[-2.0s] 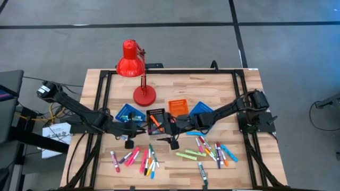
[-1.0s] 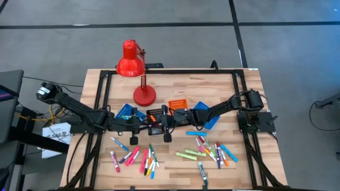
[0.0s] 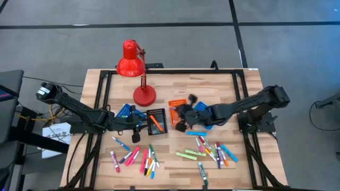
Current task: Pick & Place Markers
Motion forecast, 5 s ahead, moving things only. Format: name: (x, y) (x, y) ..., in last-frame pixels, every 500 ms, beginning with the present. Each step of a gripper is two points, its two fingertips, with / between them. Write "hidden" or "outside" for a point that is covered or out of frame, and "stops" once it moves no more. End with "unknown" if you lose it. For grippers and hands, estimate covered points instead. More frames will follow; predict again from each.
blue-capped white marker: (121, 143) (122, 142) (121, 143) hidden (121, 143) hidden hidden hidden (147, 131) (150, 129) (169, 118)
robot's left gripper: (150, 120)/(151, 125) (150, 120)/(151, 125) (150, 120)/(151, 125) (143, 146)/(142, 150) (127, 145)/(126, 148) (126, 145)/(125, 147) (135, 142)/(134, 143) (146, 129)/(146, 131) (155, 129)/(155, 130) (155, 127)/(155, 130) (154, 123)/(154, 128)
robot's right gripper: (175, 108)/(175, 107) (182, 110)/(182, 108) (179, 112)/(182, 108) (173, 120)/(175, 112) (173, 119)/(175, 113) (173, 121)/(175, 114) (167, 122)/(168, 115) (157, 130)/(157, 123) (149, 131)/(149, 124) (149, 129)/(149, 128) (162, 117)/(162, 116)

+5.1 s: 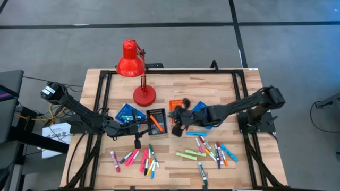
olive-capped white marker: (209, 147) (209, 147) (209, 147) (209, 147) (209, 147) (209, 147) (208, 145) hidden hidden hidden (177, 106)
dark violet marker: (217, 156) (217, 156) (217, 156) (217, 156) (217, 156) (217, 156) (218, 156) (233, 152) stops
crimson dry-erase marker: (220, 153) (220, 153) (220, 153) (220, 153) (220, 153) (220, 153) (220, 153) (236, 150) (238, 149) stops
orange-capped white marker: (224, 157) (224, 157) (224, 157) (224, 157) (224, 157) (224, 157) (224, 157) (239, 156) (243, 155) stops
blue highlighter: (229, 153) (229, 153) (229, 153) (229, 153) (229, 153) (229, 153) (229, 153) (242, 152) (245, 152) stops
robot's right gripper: (169, 114)/(170, 113) (179, 116)/(180, 114) (183, 122)/(186, 115) (207, 146)/(211, 140) (204, 145)/(208, 141) (206, 143)/(209, 139) (206, 142)/(208, 139) (198, 136)/(199, 135) (177, 108)/(178, 107) (177, 109)/(179, 105) (198, 138)/(200, 132)

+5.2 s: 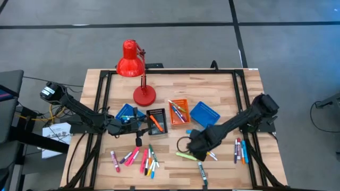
olive-capped white marker: (177, 106) (177, 106) (177, 106) (177, 106) (177, 106) hidden hidden hidden hidden hidden (180, 113)
red-capped white marker: (206, 147) (206, 146) (205, 143) (205, 140) (181, 106) hidden hidden hidden hidden hidden (183, 112)
robot's right gripper: (202, 146)/(204, 140) (204, 146)/(206, 141) (205, 147)/(207, 143) (201, 140)/(202, 139) (180, 107)/(181, 106) (178, 111)/(179, 110) (175, 109)/(178, 104) (176, 105)/(177, 104) (179, 111)/(179, 110) (185, 116)/(186, 115) (209, 134)/(212, 131)

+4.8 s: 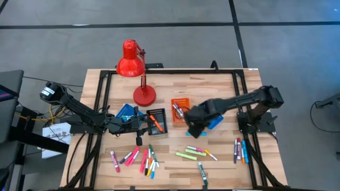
dark violet marker: (235, 151) (235, 151) (235, 151) (236, 151) (235, 151) (229, 154) (224, 158) (220, 160) stops
crimson dry-erase marker: (239, 149) (239, 149) (239, 149) hidden hidden (217, 135) (197, 123) (174, 117) (155, 115) (160, 115) (156, 115)
robot's right gripper: (200, 128)/(202, 125) (225, 143)/(229, 140) (237, 147)/(241, 146) (237, 149)/(241, 148) (234, 148)/(236, 148) (220, 143)/(221, 142) (194, 129)/(195, 128) (170, 117)/(171, 114) (152, 118)/(152, 115) (157, 117)/(158, 114) (151, 119)/(151, 117)

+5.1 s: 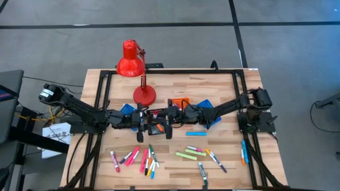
crimson dry-erase marker: (155, 116) (155, 116) (140, 116) (134, 115) (133, 117) (132, 119) stops
magenta dry-erase marker: (115, 161) (115, 161) (115, 161) (115, 161) (115, 161) (115, 161) (115, 161) (115, 161) hidden (130, 138) (133, 125)
purple-capped white marker: (125, 158) (125, 158) (125, 158) (125, 158) (125, 158) (125, 158) (125, 158) (126, 157) (130, 153) stops
robot's left gripper: (158, 119)/(158, 124) (157, 118)/(158, 121) (140, 119)/(141, 122) (130, 115)/(131, 118) (131, 115)/(132, 119) (136, 127)/(136, 132) (122, 156)/(121, 160) (115, 160)/(113, 164) (117, 158)/(116, 160) (136, 136)/(135, 139) (136, 118)/(136, 121)
robot's right gripper: (151, 119)/(151, 117) (152, 121)/(153, 115) (161, 124)/(162, 116) (158, 126)/(159, 118) (155, 126)/(156, 117) stops

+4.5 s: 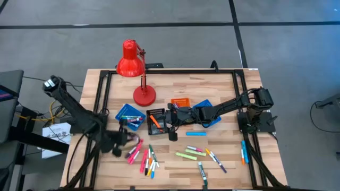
magenta dry-erase marker: (130, 138) (133, 125) (135, 115) stops
blue highlighter: (196, 134) (196, 134) (196, 134) (196, 134) (196, 134) hidden hidden hidden (177, 124) (161, 115) (158, 118)
robot's left gripper: (136, 136)/(135, 139) (136, 118)/(136, 121) (136, 114)/(136, 119) (141, 132)/(140, 136) (142, 149)/(141, 153) (148, 135)/(148, 140) (148, 128)/(148, 133) stops
robot's right gripper: (157, 128)/(156, 120) (156, 128)/(156, 120) (156, 128)/(156, 120) (158, 130)/(158, 121) (162, 141)/(161, 133) (182, 148)/(182, 141) (193, 137)/(194, 131) (194, 134)/(195, 132) (168, 128)/(169, 126) (160, 113)/(162, 111) (157, 115)/(159, 114)

